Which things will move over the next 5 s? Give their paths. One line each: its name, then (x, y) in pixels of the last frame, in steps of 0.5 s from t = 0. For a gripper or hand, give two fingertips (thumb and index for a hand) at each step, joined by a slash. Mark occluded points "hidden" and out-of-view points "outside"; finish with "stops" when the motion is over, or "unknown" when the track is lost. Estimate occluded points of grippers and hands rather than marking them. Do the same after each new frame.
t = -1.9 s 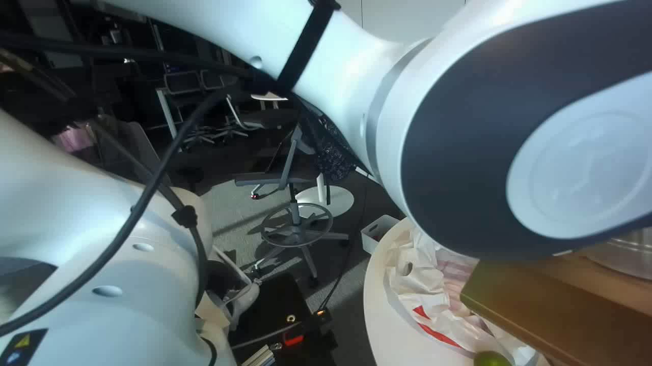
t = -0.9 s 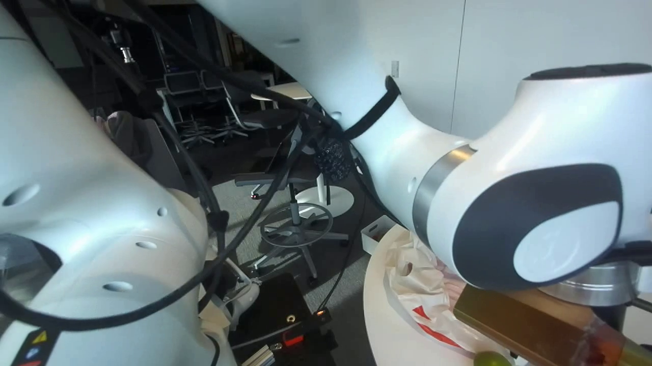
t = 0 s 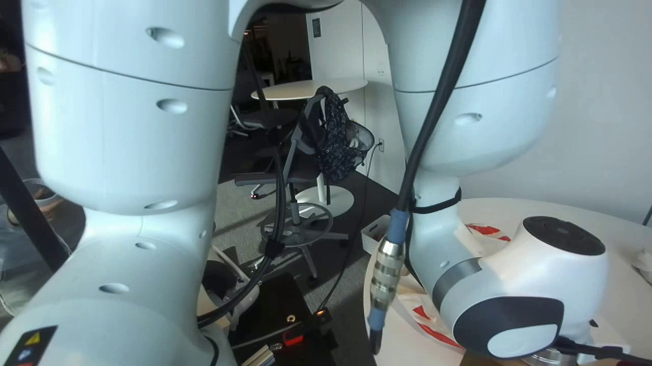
orange fruit: hidden hidden hidden hidden (489, 345) (467, 302) (453, 258) (452, 266) (465, 274) (467, 273) hidden
operator's hand: (49, 194)/(59, 202) (53, 197)/(68, 206) (55, 201)/(69, 210) (44, 161)/(60, 170) outside outside outside outside (91, 155)/(96, 163) (63, 183)/(70, 191) (59, 163)/(69, 171)
gripper: outside outside outside outside outside (482, 297)/(444, 296) (462, 248)/(434, 256) (469, 260)/(437, 269) (530, 288)/(488, 296) outside/(518, 361) outside/(488, 363)

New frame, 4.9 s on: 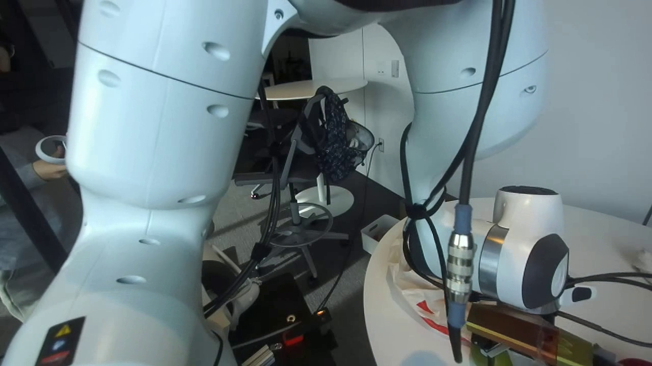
olive green pear: (491, 361) (493, 356) (493, 355) (493, 355) (493, 357) (495, 355) (475, 321) (454, 278) (448, 247) (450, 273) (453, 276)
operator's hand: (59, 163)/(69, 171) outside outside outside (84, 184)/(93, 191) outside outside outside outside (87, 125)/(93, 132) outside
gripper: outside outside/(481, 340) (501, 354)/(451, 326) (508, 358)/(459, 330) (515, 365)/(467, 340) outside/(483, 354) (488, 321)/(453, 311) (463, 264)/(433, 264) (459, 237)/(433, 242) (473, 250)/(438, 257) (535, 296)/(484, 294)

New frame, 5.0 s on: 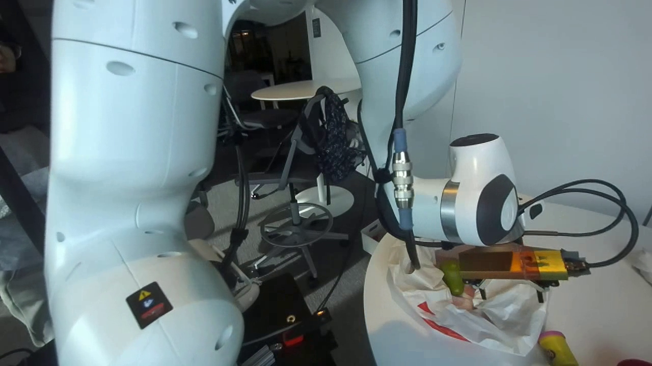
bright green round fruit: hidden hidden hidden hidden hidden hidden (557, 350) (519, 318) (472, 281) (456, 262) (463, 257)
operator's hand: outside (57, 177)/(64, 187) (60, 183)/(69, 196) (67, 193)/(75, 206) (73, 203)/(81, 216) (76, 202)/(84, 215) (64, 152)/(76, 161) outside outside outside outside
gripper: (535, 296)/(484, 294) (592, 348)/(528, 323) outside/(536, 340) outside/(533, 355) outside outside outside (546, 324)/(507, 295) (483, 282)/(448, 268) (470, 260)/(439, 257) (479, 247)/(444, 246)

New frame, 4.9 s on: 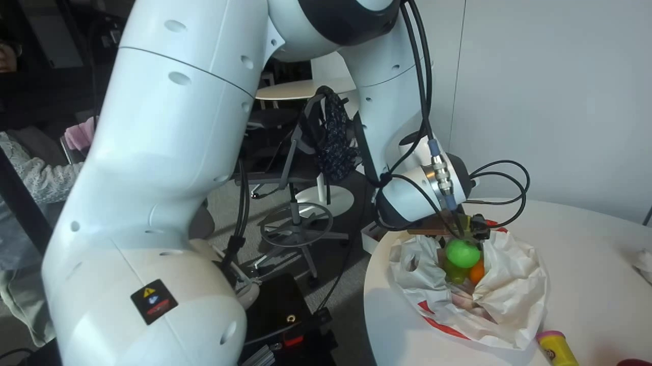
bright green round fruit: (463, 252) (465, 291) stops
operator's hand: outside outside (67, 154)/(73, 163) (53, 186)/(66, 202) (59, 208)/(71, 218) (42, 231)/(50, 245) (32, 248)/(43, 261) (30, 240)/(40, 255) (56, 191)/(64, 204) (76, 156)/(84, 166) outside
gripper: (477, 246)/(443, 245) (489, 272)/(451, 269) (508, 292)/(463, 285) (593, 342)/(532, 313) outside outside outside outside outside outside/(528, 358) (503, 285)/(480, 279)

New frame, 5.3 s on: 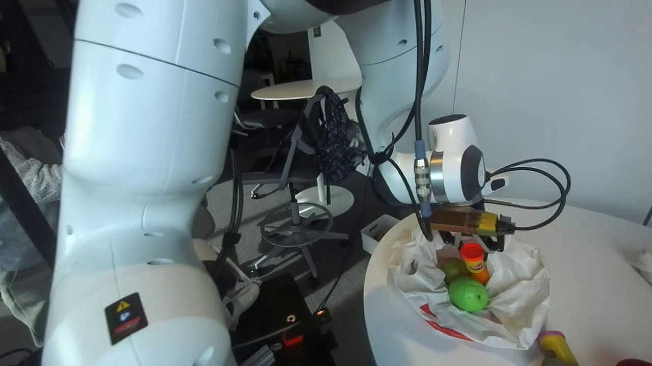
yellow Play-Doh tub with red lid: (473, 257) (461, 250) (488, 290) stops
plush red radish with green leaves: (630, 365) (630, 365) (630, 365) (630, 365) (630, 365) (630, 365) (630, 365) hidden hidden hidden (585, 344)
gripper: (485, 259)/(464, 256) (471, 245)/(449, 242) (493, 252)/(454, 246) (569, 277)/(516, 263) outside/(595, 291) outside/(617, 322) outside outside outside outside (620, 337)/(611, 330)

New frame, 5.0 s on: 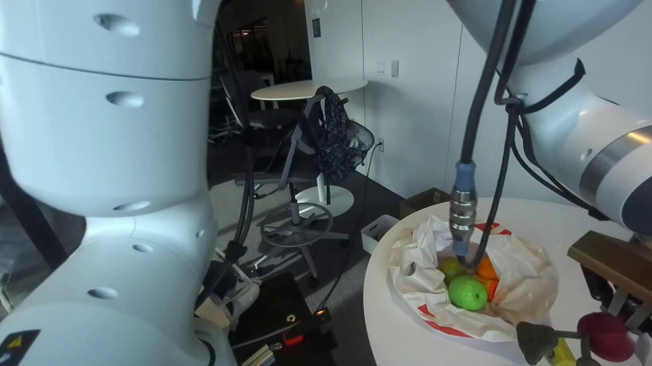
plush red radish with green leaves: (585, 344) (483, 305) (468, 294) (460, 285) (451, 277) (449, 269) stops
operator's hand: outside outside outside outside outside outside outside outside (58, 186)/(67, 198) (63, 224)/(68, 240) (55, 248)/(53, 265)
gripper: (620, 337)/(611, 330) (494, 281)/(488, 278) (459, 242)/(454, 241) (464, 250)/(458, 250) (453, 251)/(448, 251) (453, 237)/(447, 238) (468, 245)/(442, 247) (500, 238)/(460, 241) (593, 269)/(534, 261) outside/(632, 321) outside

